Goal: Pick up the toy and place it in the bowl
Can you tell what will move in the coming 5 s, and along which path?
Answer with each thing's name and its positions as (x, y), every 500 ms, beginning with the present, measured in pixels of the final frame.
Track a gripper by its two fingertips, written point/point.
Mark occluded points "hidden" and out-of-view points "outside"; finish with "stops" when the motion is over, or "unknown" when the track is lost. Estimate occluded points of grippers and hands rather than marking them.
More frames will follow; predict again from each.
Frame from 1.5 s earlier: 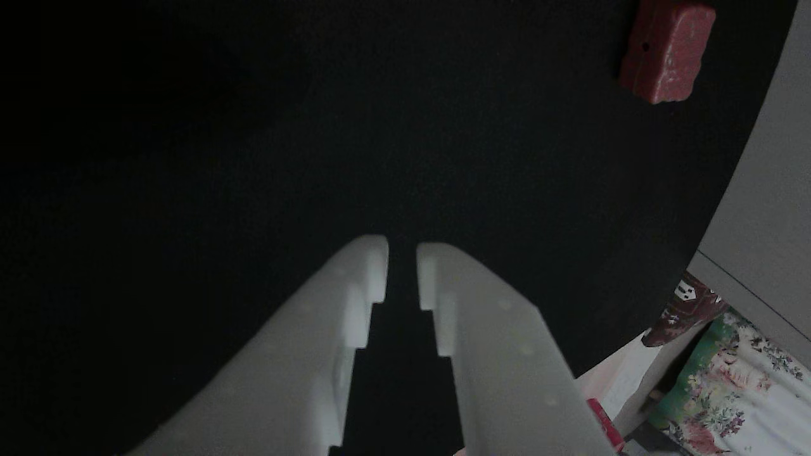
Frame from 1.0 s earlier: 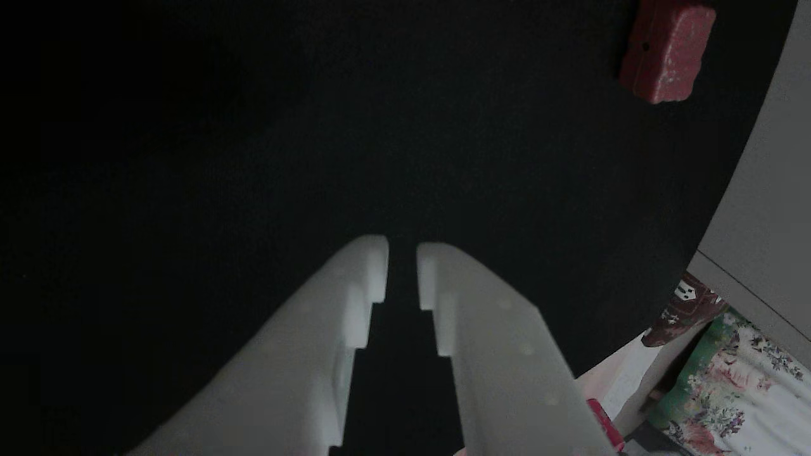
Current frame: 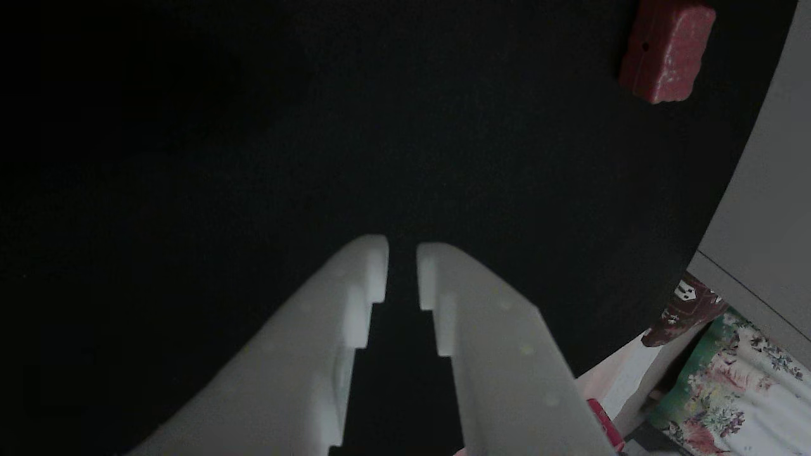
red meat cube toy: (667, 47) (667, 47) (667, 47) (667, 47) (667, 47) (609, 52) (513, 60) (478, 127) (418, 184) (408, 163) (484, 173)
white gripper: (379, 239)/(426, 247) (379, 239)/(426, 247) (379, 239)/(426, 247) (379, 239)/(426, 247) (379, 239)/(426, 247) (379, 239)/(426, 247) (379, 239)/(426, 247) (379, 238)/(427, 246) (379, 238)/(428, 246) (380, 238)/(549, 241) (380, 238)/(618, 246)

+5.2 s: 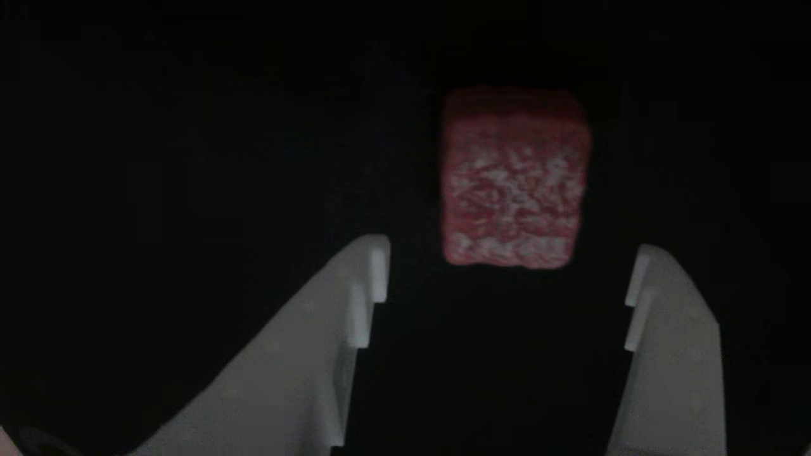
red meat cube toy: (514, 177) (513, 210) (511, 243) (476, 253) (468, 251) (468, 251) (475, 244) (482, 238) (365, 4) hidden hidden
white gripper: (380, 238)/(646, 248) (380, 238)/(646, 248) (379, 238)/(646, 248) (378, 238)/(573, 243) (371, 237)/(563, 244) (371, 237)/(563, 244) (375, 237)/(582, 244) (379, 238)/(601, 243) (380, 238)/(611, 244) (381, 238)/(430, 246) (379, 240)/(428, 247)

